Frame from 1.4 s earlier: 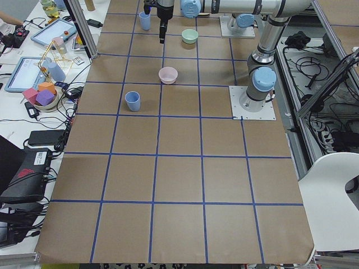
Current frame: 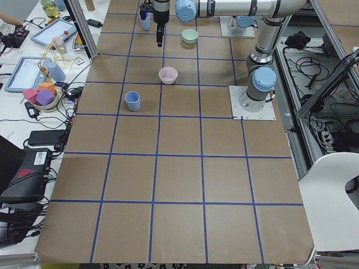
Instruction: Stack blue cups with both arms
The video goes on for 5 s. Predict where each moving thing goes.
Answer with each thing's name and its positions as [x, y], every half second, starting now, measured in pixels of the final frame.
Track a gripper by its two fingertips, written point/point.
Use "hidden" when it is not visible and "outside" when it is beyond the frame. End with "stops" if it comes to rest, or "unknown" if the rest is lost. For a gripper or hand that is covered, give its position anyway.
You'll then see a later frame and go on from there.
blue cup: [133, 101] [133, 101] [133, 101] [133, 92] [134, 79] [135, 66] [140, 59] [146, 53] [150, 49] stops
blue cup: [145, 21] [145, 21] [145, 21] hidden hidden hidden hidden hidden hidden [151, 17] [153, 26]
right gripper: [159, 47]/[160, 43] [146, 70]/[147, 66] [133, 93]/[135, 90] [131, 90]/[132, 87] [132, 76]/[133, 73] [134, 62]/[134, 60] [138, 56]/[139, 53] [143, 51]/[144, 48] [149, 45]/[150, 41] [159, 36]/[159, 32] [168, 39]/[168, 35]
left gripper: outside outside outside outside outside outside outside outside outside [150, 12]/[152, 10] [153, 21]/[155, 20]

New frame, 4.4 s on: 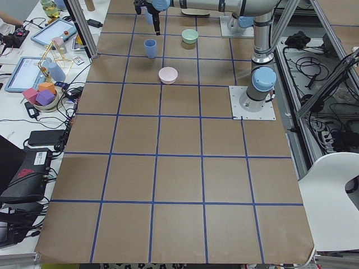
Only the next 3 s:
blue cup: [150, 15] [153, 25] [153, 32] [152, 37] [152, 41] stops
right gripper: [158, 35]/[158, 31] [166, 38]/[166, 35] [166, 42]/[166, 38] [162, 44]/[163, 40] stops
left gripper: [150, 11]/[151, 9] [153, 20]/[154, 18] [153, 27]/[155, 25] [152, 31]/[155, 27] [150, 31]/[155, 25] outside outside

